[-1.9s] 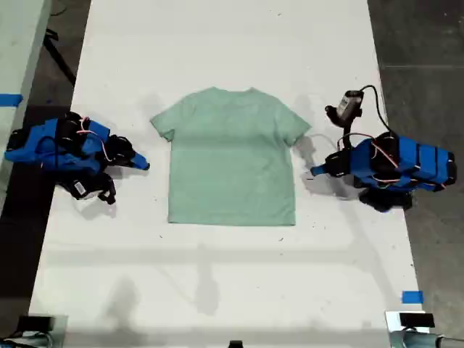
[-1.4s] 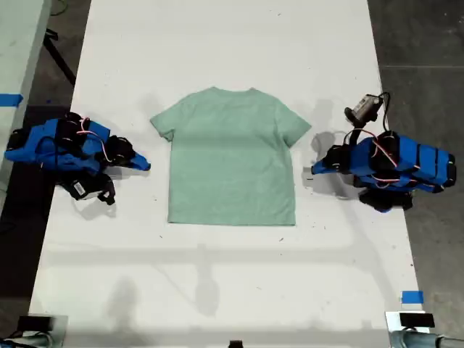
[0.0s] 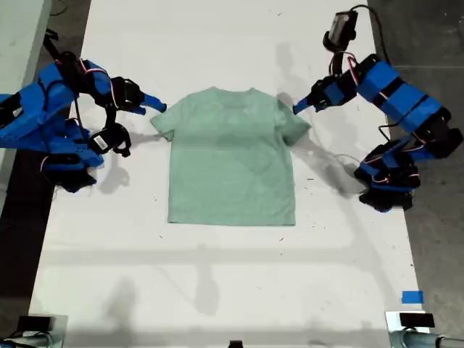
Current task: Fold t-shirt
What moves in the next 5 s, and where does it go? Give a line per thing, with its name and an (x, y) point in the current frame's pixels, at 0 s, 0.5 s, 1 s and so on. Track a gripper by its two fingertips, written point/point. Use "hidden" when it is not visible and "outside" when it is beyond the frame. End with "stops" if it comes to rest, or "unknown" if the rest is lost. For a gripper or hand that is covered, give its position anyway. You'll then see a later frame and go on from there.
mint green t-shirt: (231, 154) (234, 154) (235, 154) (234, 155) (232, 156) (229, 158) (228, 161) (228, 162) (228, 162) (228, 162) (224, 161)
robot's left gripper: (147, 113)/(162, 112) (148, 117)/(163, 115) (150, 121)/(166, 120) (159, 125)/(173, 125) (166, 117)/(167, 116) (198, 109)/(199, 109) (215, 108)/(215, 108) (225, 119)/(226, 119) (237, 119)/(251, 124) (210, 133)/(224, 142) (170, 190)/(185, 197)
robot's right gripper: (316, 108)/(300, 108) (311, 127)/(298, 129) (307, 122)/(306, 123) (289, 108)/(288, 108) (277, 117)/(276, 117) (246, 119)/(246, 119) (218, 136)/(217, 136) (252, 125)/(241, 126) (304, 174)/(291, 177) (294, 203)/(281, 208) (282, 201)/(281, 201)

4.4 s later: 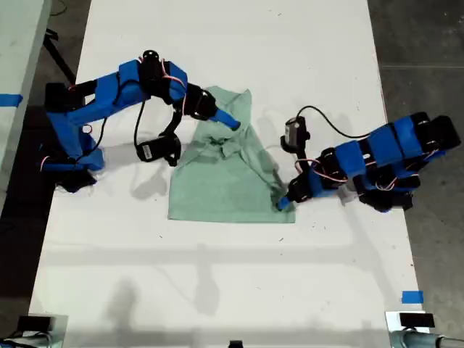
mint green t-shirt: (228, 162) (225, 161) (221, 161) (217, 160) (220, 162) (228, 165) (228, 165) (228, 165) (228, 165) (228, 165) (233, 184)
robot's left gripper: (220, 121)/(235, 129) (174, 185)/(188, 193) (169, 202)/(179, 206) (184, 205)/(184, 205) (197, 195)/(197, 195) (228, 213)/(228, 214) (230, 218)/(238, 231) (190, 222)/(203, 234) (212, 216)/(228, 222) (208, 210)/(210, 211) (196, 233)/(196, 233)
robot's right gripper: (296, 198)/(282, 203) (285, 204)/(284, 205) (266, 191)/(265, 192) (225, 196)/(224, 196) (224, 219)/(222, 221) (253, 212)/(243, 218) (283, 198)/(274, 202) (286, 194)/(271, 201) (268, 200)/(251, 206) (252, 203)/(251, 203) (248, 219)/(247, 220)

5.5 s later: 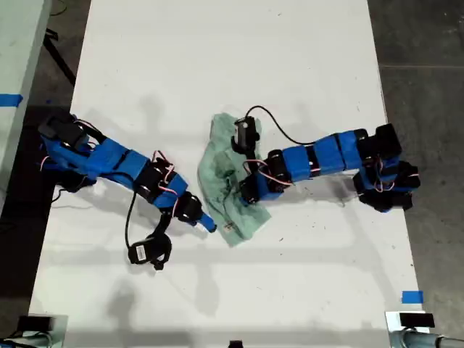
robot's left gripper: (199, 227)/(212, 232) (206, 211)/(220, 216) (208, 229)/(222, 235) (203, 239)/(218, 246) (209, 234)/(222, 238) (210, 233)/(211, 233) (196, 223)/(208, 227) (201, 229)/(216, 234) (205, 233)/(206, 233) (197, 246)/(198, 246) (211, 195)/(211, 195)
robot's right gripper: (247, 202)/(246, 202) (250, 192)/(248, 193) (251, 217)/(234, 221) (265, 217)/(250, 220) (256, 222)/(247, 225) (249, 225)/(248, 225) (244, 227)/(243, 227) (244, 226)/(243, 226) (246, 228)/(245, 228) (246, 241)/(245, 242) (247, 181)/(247, 181)

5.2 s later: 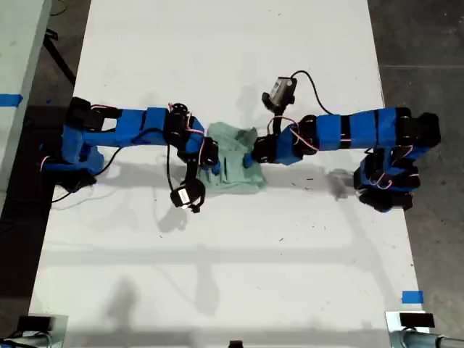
mint green t-shirt: (232, 161) (238, 140) (246, 128) (245, 115) (243, 117) (241, 118) (241, 118) (241, 118) (239, 125) (225, 169) (225, 169)
robot's left gripper: (215, 173)/(216, 173) (214, 119)/(229, 118) (193, 104)/(199, 101) (190, 110)/(195, 109) (191, 116)/(195, 115) (180, 125)/(182, 125) (157, 148)/(157, 148) (154, 149)/(154, 148) (151, 149)/(151, 149) (148, 150)/(148, 150) (147, 155)/(150, 153)
robot's right gripper: (247, 164)/(247, 164) (265, 98)/(257, 92) (274, 110)/(268, 107) (261, 70)/(259, 65) (255, 89)/(243, 81) (301, 105)/(301, 104) (307, 129)/(307, 129) (251, 107)/(251, 107) (241, 143)/(241, 143) (228, 183)/(228, 183) (243, 160)/(243, 160)

